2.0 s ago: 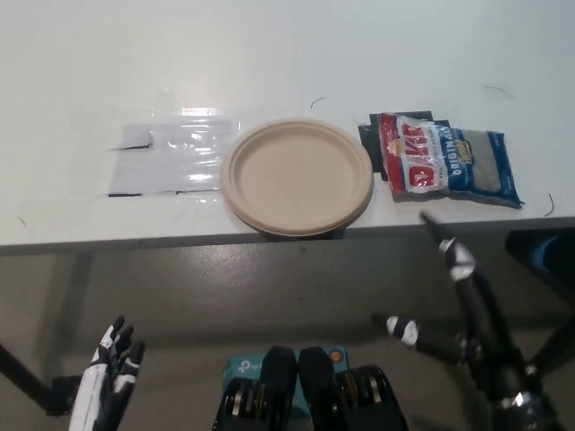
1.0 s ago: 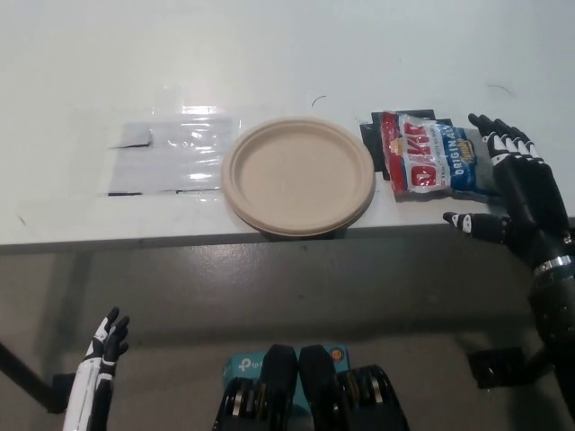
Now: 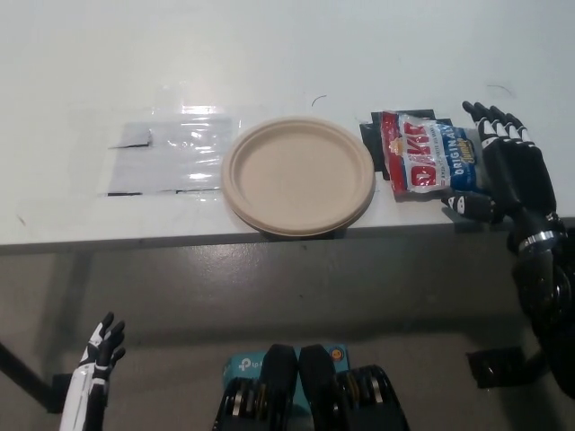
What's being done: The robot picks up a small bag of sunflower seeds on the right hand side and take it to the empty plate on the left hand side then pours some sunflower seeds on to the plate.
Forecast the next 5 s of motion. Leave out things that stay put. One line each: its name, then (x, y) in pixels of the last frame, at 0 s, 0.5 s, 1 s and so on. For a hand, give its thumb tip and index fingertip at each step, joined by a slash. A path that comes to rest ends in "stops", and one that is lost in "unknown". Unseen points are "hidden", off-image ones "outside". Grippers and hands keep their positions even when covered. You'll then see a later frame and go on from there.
red, white and blue sunflower seed bag: (450, 159) (450, 159) (450, 159) (450, 159) (448, 158) (460, 131) (464, 131) (431, 131) (397, 124) (371, 134) (355, 130)
left robot hand: (119, 336)/(111, 314) (108, 339)/(104, 316) (98, 343)/(102, 316) (93, 345)/(101, 317) (88, 346)/(97, 317) (83, 348)/(92, 318) (76, 347)/(85, 316) (74, 347)/(84, 316) stops
right robot hand: (442, 199)/(464, 104) (438, 198)/(456, 106) (440, 203)/(454, 115) (438, 200)/(450, 121) (436, 193)/(450, 122) (456, 150)/(461, 117) (457, 147)/(465, 118) (422, 150)/(431, 112) (391, 146)/(393, 104) (379, 152)/(371, 114) (368, 147)/(355, 114)

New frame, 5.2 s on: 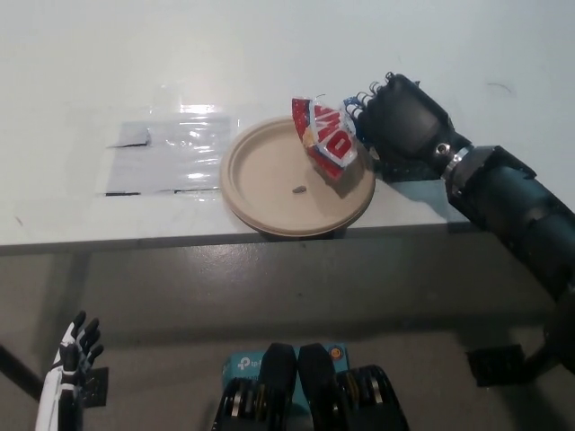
red, white and blue sunflower seed bag: (351, 126) (345, 113) (347, 118) (346, 114) (366, 99) (400, 97) (422, 99) (440, 102) (423, 137) (418, 151) (416, 151)
right robot hand: (365, 142)/(349, 110) (359, 130)/(342, 100) (358, 134)/(337, 110) (358, 129)/(340, 103) (376, 121)/(369, 78) (399, 125)/(394, 68) (419, 122)/(416, 73) (437, 117)/(438, 79) (419, 145)/(408, 112) (403, 170)/(402, 99) (401, 166)/(402, 94)

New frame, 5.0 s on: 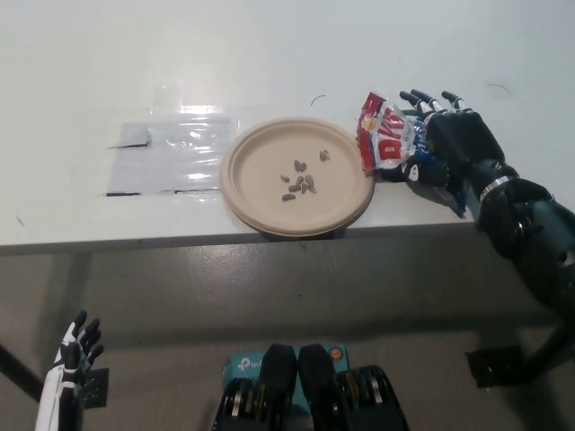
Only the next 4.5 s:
left robot hand: (73, 343)/(84, 312) (75, 344)/(85, 314) (76, 334)/(87, 306) (78, 321)/(89, 292) (77, 303)/(87, 275) (73, 287)/(83, 258) (75, 272)/(86, 241) (98, 284)/(110, 254) (117, 331)/(132, 302) (128, 346)/(142, 315)
right robot hand: (401, 166)/(402, 94) (404, 167)/(401, 101) (403, 171)/(399, 112) (413, 175)/(403, 122) (424, 199)/(405, 136) (444, 161)/(420, 78) (459, 142)/(492, 11) (417, 309)/(459, 175) (389, 376)/(430, 272) (374, 400)/(416, 301)

